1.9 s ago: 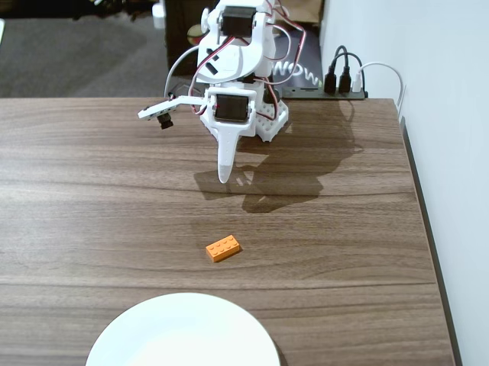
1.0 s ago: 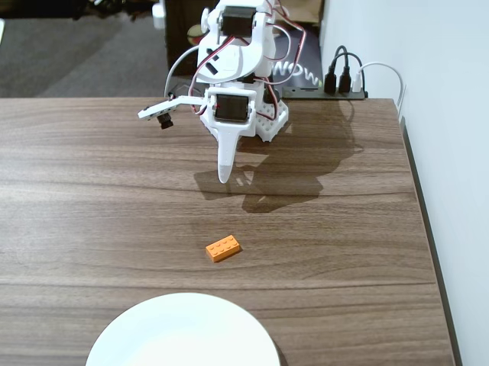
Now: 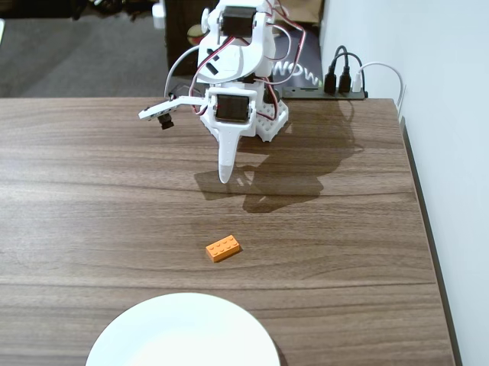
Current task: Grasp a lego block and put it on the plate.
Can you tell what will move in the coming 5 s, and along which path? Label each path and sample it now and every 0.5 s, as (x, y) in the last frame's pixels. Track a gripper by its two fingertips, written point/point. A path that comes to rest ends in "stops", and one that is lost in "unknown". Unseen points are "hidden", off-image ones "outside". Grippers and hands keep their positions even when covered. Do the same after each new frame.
gripper: (225, 181)/(225, 182) (215, 179)/(215, 179) (202, 182)/(202, 182) (202, 189)/(202, 189) (211, 200)/(212, 200) (210, 204)/(210, 204) (190, 219)/(191, 219) (190, 217)/(190, 217) (204, 216)/(215, 229) (215, 215)/(240, 243) (216, 218)/(248, 245)

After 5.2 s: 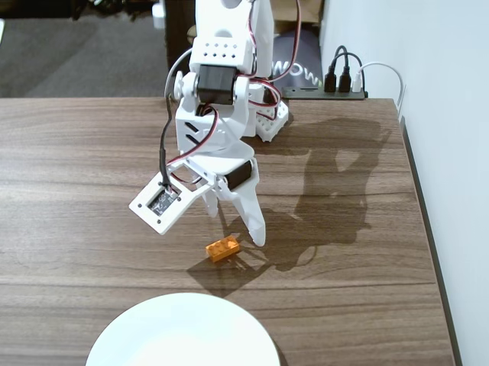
orange lego brick: (223, 249) (223, 249) (223, 249) (223, 249) (219, 246) (215, 244) (211, 242) (198, 244) (172, 275) (167, 303) (171, 317)
gripper: (216, 219)/(249, 246) (220, 229)/(254, 255) (215, 238)/(249, 265) (215, 243)/(247, 269) (215, 245)/(227, 254) (215, 244)/(222, 250) (207, 245)/(217, 248) (195, 245)/(207, 246) (165, 279)/(177, 281) (159, 314)/(171, 316) (166, 321)/(178, 324)

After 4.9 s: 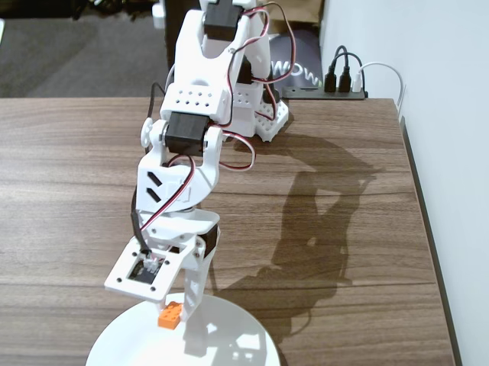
orange lego brick: (170, 315) (173, 325) (179, 348) stops
gripper: (166, 320)/(177, 323) (168, 330)/(179, 333) (169, 332)/(199, 341) (169, 321)/(199, 329) (179, 278)/(180, 278) (211, 239)/(212, 239) (232, 211)/(232, 211) (242, 188)/(242, 188) (238, 183)/(238, 183) (237, 177)/(237, 177) (235, 177)/(235, 177)

